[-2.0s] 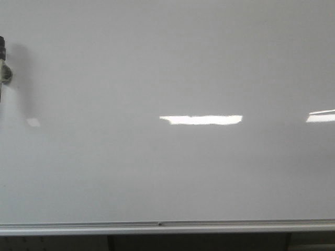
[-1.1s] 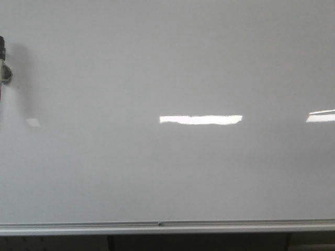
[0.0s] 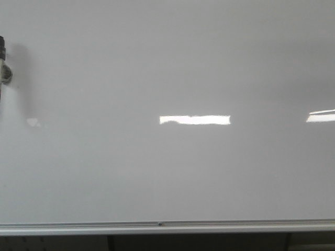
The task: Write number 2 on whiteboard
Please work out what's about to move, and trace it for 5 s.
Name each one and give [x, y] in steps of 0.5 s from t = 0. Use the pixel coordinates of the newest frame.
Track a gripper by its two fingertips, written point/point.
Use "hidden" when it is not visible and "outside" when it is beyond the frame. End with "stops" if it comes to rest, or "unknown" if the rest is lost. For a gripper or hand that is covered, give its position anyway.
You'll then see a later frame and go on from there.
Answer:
black and white marker with taped magnet: [3, 71] [3, 71] [3, 71] [3, 71] [3, 71] [3, 71] [3, 71] [3, 71] [2, 51] [11, 12] [36, 14]
left gripper: outside outside outside outside outside [18, 57]/[19, 90] [19, 61]/[14, 91] [20, 64]/[7, 94] [19, 67]/[4, 98] outside [32, 42]/[25, 30]

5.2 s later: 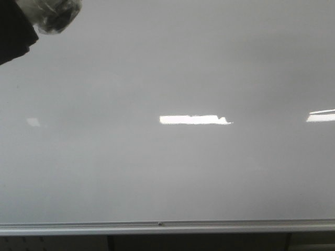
black and white marker with taped magnet: [46, 14] [55, 19] [58, 19] [56, 19] [108, 17] [252, 12] [303, 55] [300, 34] [287, 42] [272, 47] [277, 61]
left gripper: [32, 42]/[25, 30] [47, 46]/[38, 33] [50, 45]/[41, 32] [43, 49]/[44, 34] [32, 55]/[49, 37] outside outside outside outside outside outside
right gripper: outside outside outside outside outside outside outside [314, 28]/[320, 37] [286, 34]/[294, 44] [262, 41]/[273, 49] [269, 57]/[281, 67]

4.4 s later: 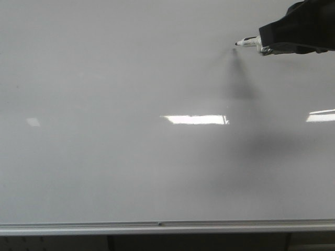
black and white marker with taped magnet: [271, 45] [276, 59] [281, 73] [278, 66] [262, 69] [238, 81] [230, 76] [231, 74] [190, 72] [79, 44] [4, 5]
left gripper: outside outside outside outside outside [160, 90]/[196, 47] [170, 108]/[198, 76] [179, 124]/[200, 102] [144, 113]/[161, 94] [96, 102]/[109, 88] outside
right gripper: [261, 38]/[272, 46] [268, 54]/[279, 64] [274, 71]/[287, 82] [284, 71]/[294, 72] [301, 70]/[298, 55] [308, 71]/[290, 49] [305, 66]/[284, 43] [306, 66]/[282, 41] [309, 68]/[280, 40] outside outside

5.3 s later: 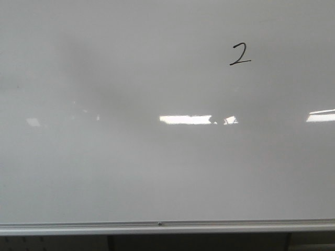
black and white marker with taped magnet: hidden [2, 45] [4, 52] [4, 50] stops
left gripper: outside [9, 63]/[3, 60] [18, 73]/[8, 85] outside outside outside outside outside outside outside outside

